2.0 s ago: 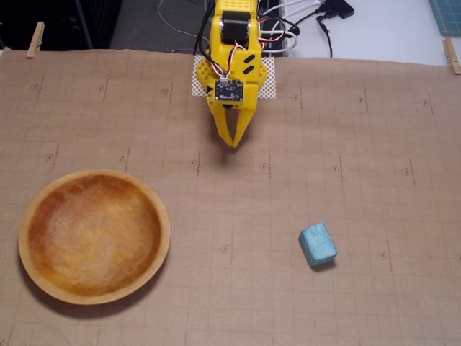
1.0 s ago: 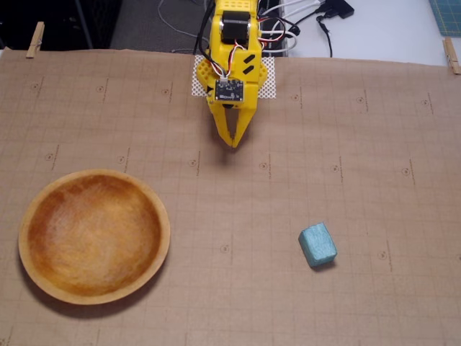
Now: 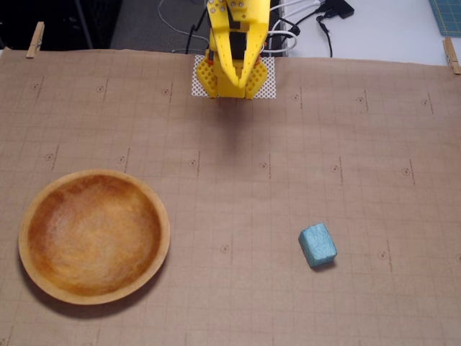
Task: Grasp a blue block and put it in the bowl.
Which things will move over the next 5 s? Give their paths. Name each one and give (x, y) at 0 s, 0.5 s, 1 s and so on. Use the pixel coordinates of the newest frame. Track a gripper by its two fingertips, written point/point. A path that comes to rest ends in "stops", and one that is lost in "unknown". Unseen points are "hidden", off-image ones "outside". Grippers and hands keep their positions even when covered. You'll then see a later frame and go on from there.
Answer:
gripper: (238, 90)/(238, 90) (242, 121)/(201, 119) (276, 190)/(204, 194) (323, 212)/(242, 228) (337, 215)/(270, 238) (334, 209)/(271, 233) (345, 204)/(284, 231) (336, 221)/(279, 246) (332, 232)/(274, 256) (336, 246)/(279, 270) (335, 250)/(279, 273)

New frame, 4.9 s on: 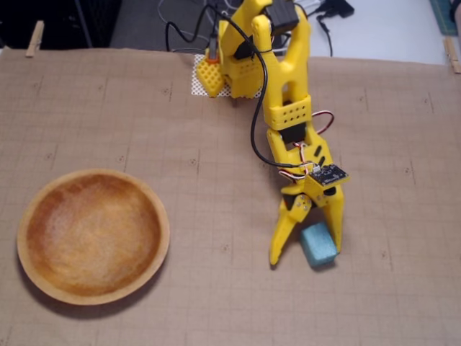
blue block: (318, 245) (318, 245) (318, 245) (323, 244) (324, 243) (325, 240) (338, 217) (311, 188) (225, 178) (148, 172) (118, 184)
gripper: (335, 250)/(279, 273) (334, 250)/(278, 273) (335, 252)/(285, 273) (335, 257)/(313, 266) (335, 257)/(320, 263) (336, 255)/(321, 261) (354, 241)/(337, 248) (342, 198)/(321, 204) (233, 205)/(210, 203) (142, 192)/(122, 184) (129, 207)/(113, 198)

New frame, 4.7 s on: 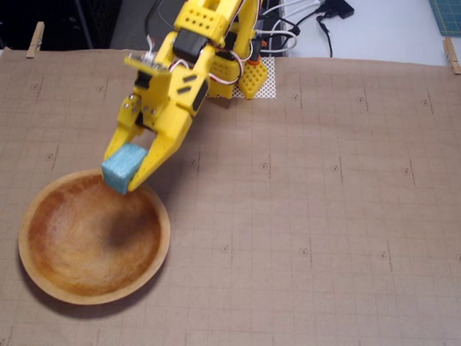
blue block: (125, 168) (114, 195) (103, 222) (87, 243) (72, 240) (73, 238) (79, 242) (84, 241) stops
gripper: (127, 190)/(109, 182) (127, 217)/(111, 208) (116, 239)/(100, 231) (92, 268)/(77, 259) (70, 259)/(56, 249) (76, 260)/(62, 251) (81, 263)/(51, 244) (86, 263)/(42, 236) (103, 265)/(53, 240) (133, 231)/(77, 209) (190, 170)/(128, 156)

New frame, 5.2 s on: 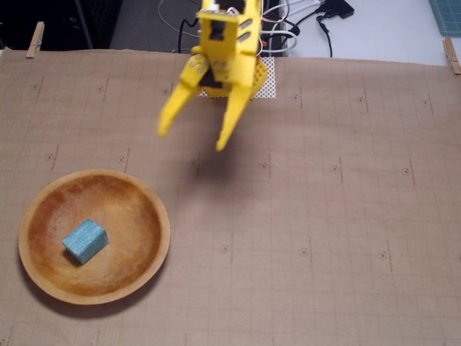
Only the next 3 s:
gripper: (215, 151)/(160, 143) (246, 124)/(235, 123) (254, 120)/(254, 120) (249, 139)/(249, 139) (245, 149)/(245, 149) (238, 150)/(238, 150) (235, 147)/(235, 147)

